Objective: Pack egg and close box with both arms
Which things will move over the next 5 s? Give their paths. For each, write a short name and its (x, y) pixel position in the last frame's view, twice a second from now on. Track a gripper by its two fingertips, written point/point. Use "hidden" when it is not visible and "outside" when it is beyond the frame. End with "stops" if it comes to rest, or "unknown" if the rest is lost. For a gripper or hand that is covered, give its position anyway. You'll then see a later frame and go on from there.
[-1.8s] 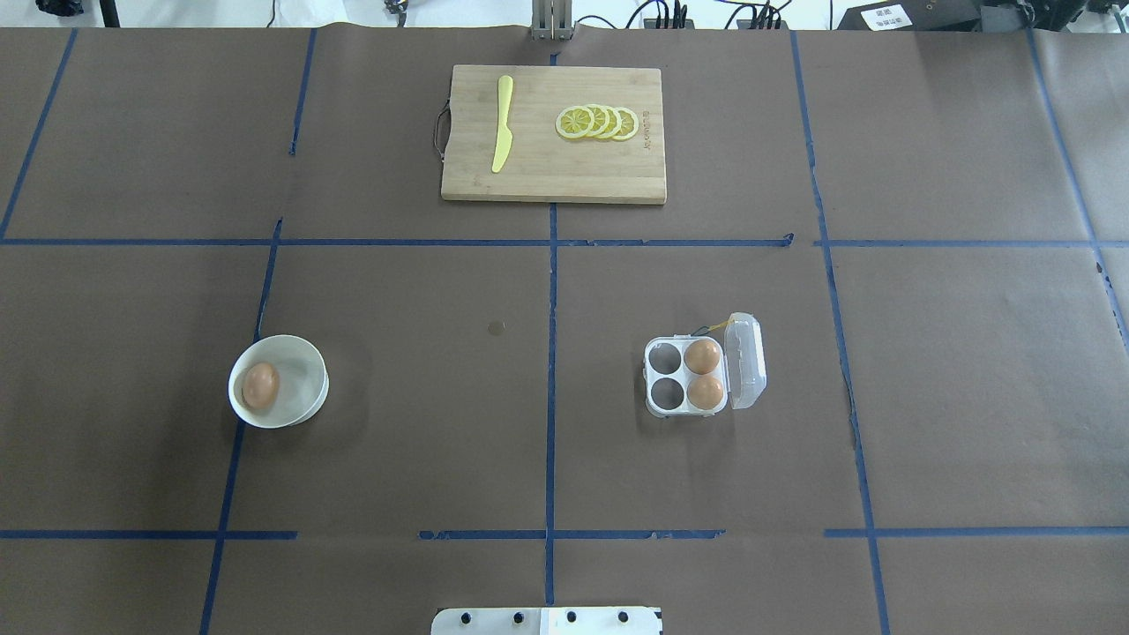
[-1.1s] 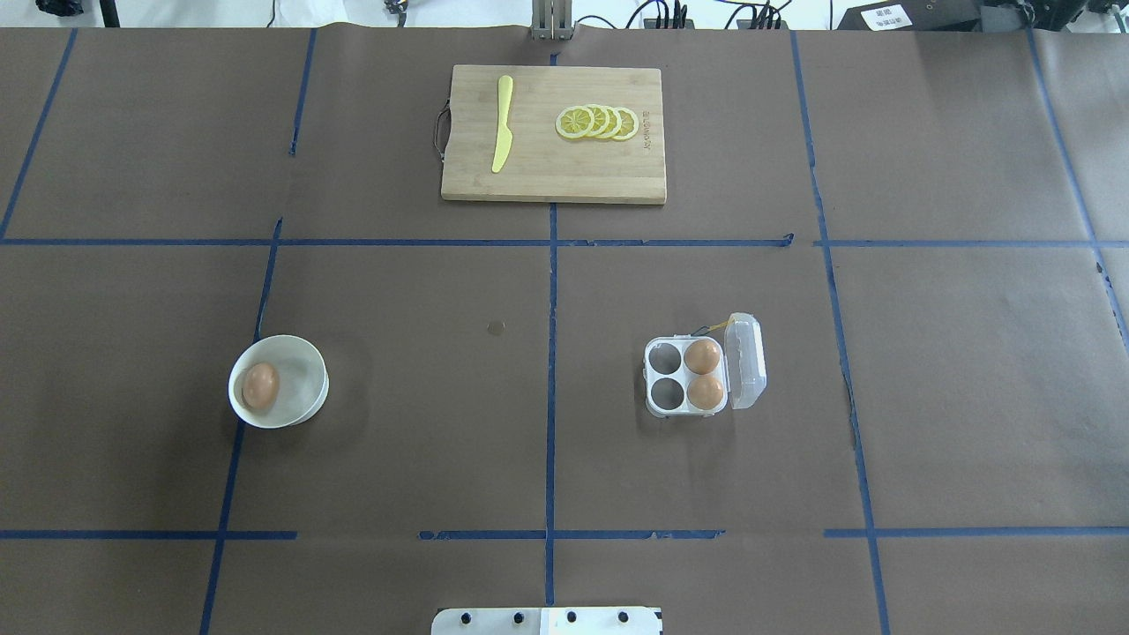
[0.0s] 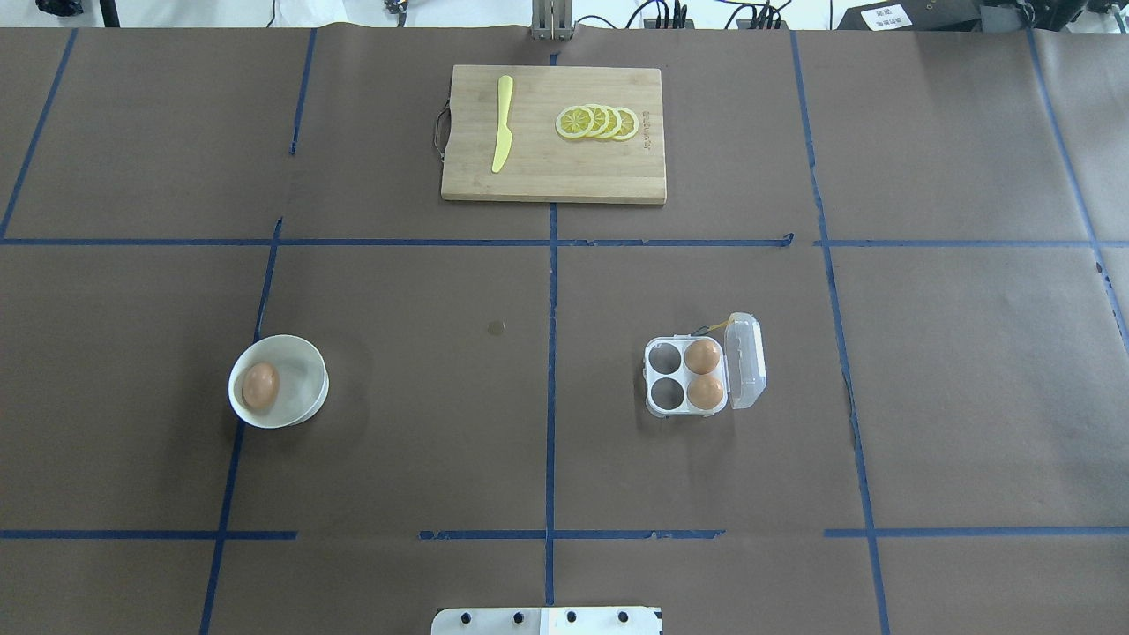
robot's left gripper: outside outside (133, 240)/(190, 241) (231, 318)/(284, 312) (244, 348)/(297, 344) (251, 367)/(304, 365) (251, 379)/(304, 378) (243, 377)/(296, 378) (246, 382)/(298, 384) (255, 387)/(302, 389) (265, 385)/(312, 387)

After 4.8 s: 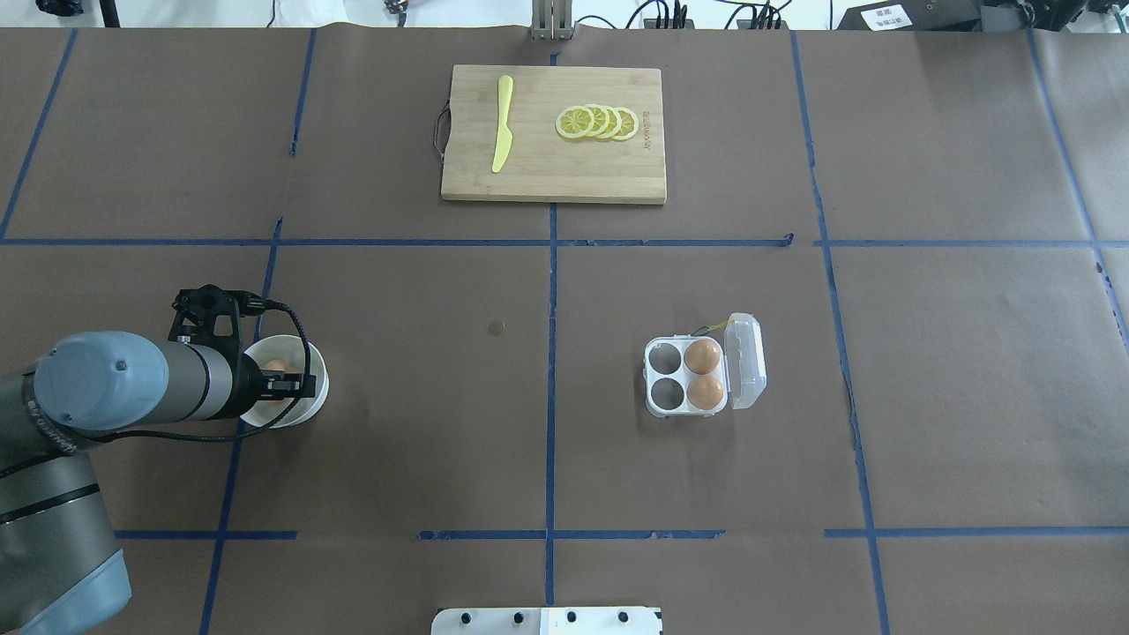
brown egg: (275, 377) (281, 375) (288, 373) (299, 361) (316, 338) (402, 307) (545, 296) (627, 335) (655, 364) (675, 370) (681, 375)
robot's left gripper: (261, 386)/(308, 388) (267, 384)/(313, 386) (274, 384)/(312, 385) (281, 376)/(314, 377) (297, 345)/(329, 353) (402, 302)/(424, 324) (541, 286)/(560, 313) (627, 331)/(647, 361) (649, 353)/(668, 383) (671, 357)/(690, 387) (677, 360)/(697, 389)

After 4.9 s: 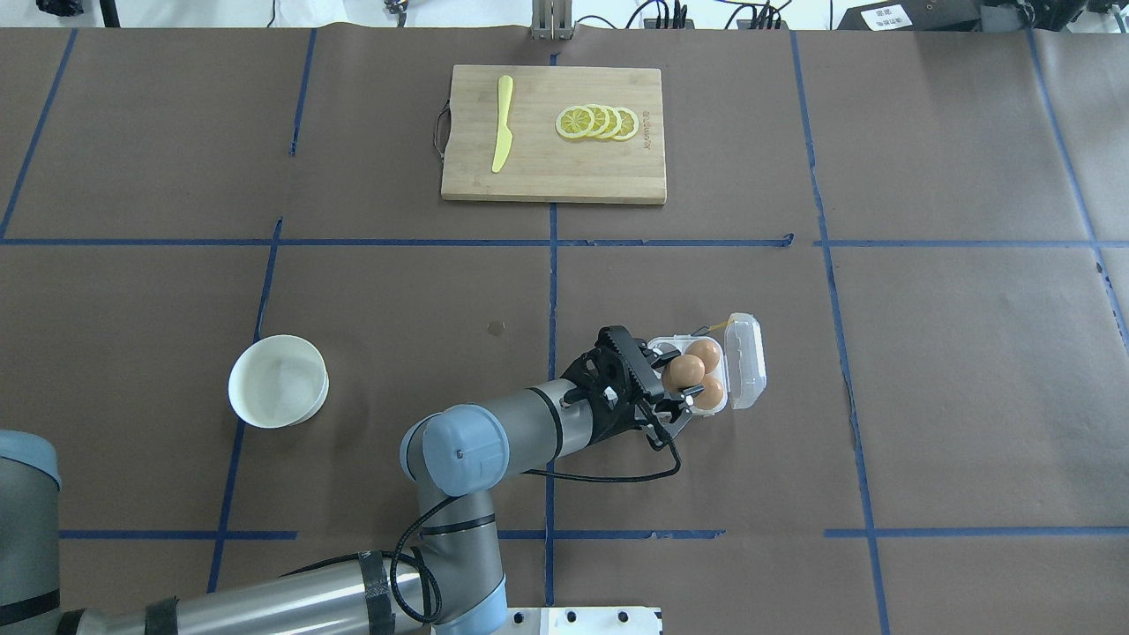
brown egg: (684, 372) (670, 387) stops
robot's left gripper: (677, 360)/(696, 389) (675, 357)/(698, 393) (669, 345)/(703, 398) (647, 317)/(687, 375) (523, 269)/(567, 322) (307, 160)/(363, 205) (32, 63)/(96, 115) outside outside outside outside
robot's right gripper: outside outside outside outside outside outside outside outside outside (1027, 268)/(1090, 268) (881, 322)/(941, 329)

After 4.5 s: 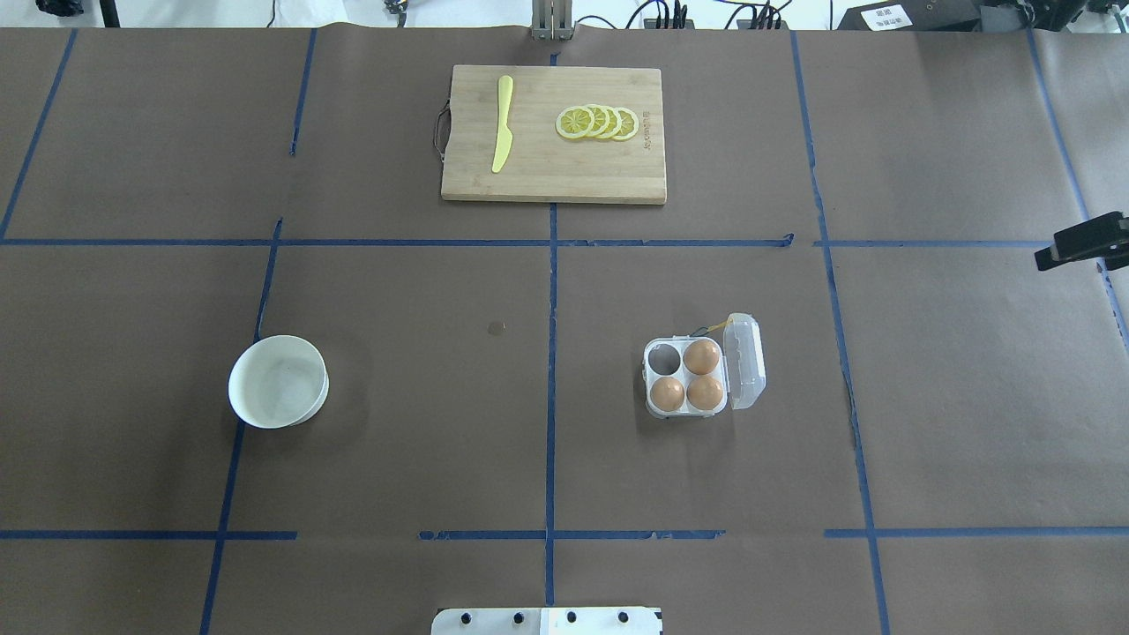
robot's right gripper: (1031, 267)/(1094, 266) (885, 321)/(944, 328) (771, 347)/(815, 352) (717, 344)/(717, 344) (732, 330)/(732, 330) (859, 298)/(859, 298) (1085, 272)/(1085, 272) outside outside outside outside

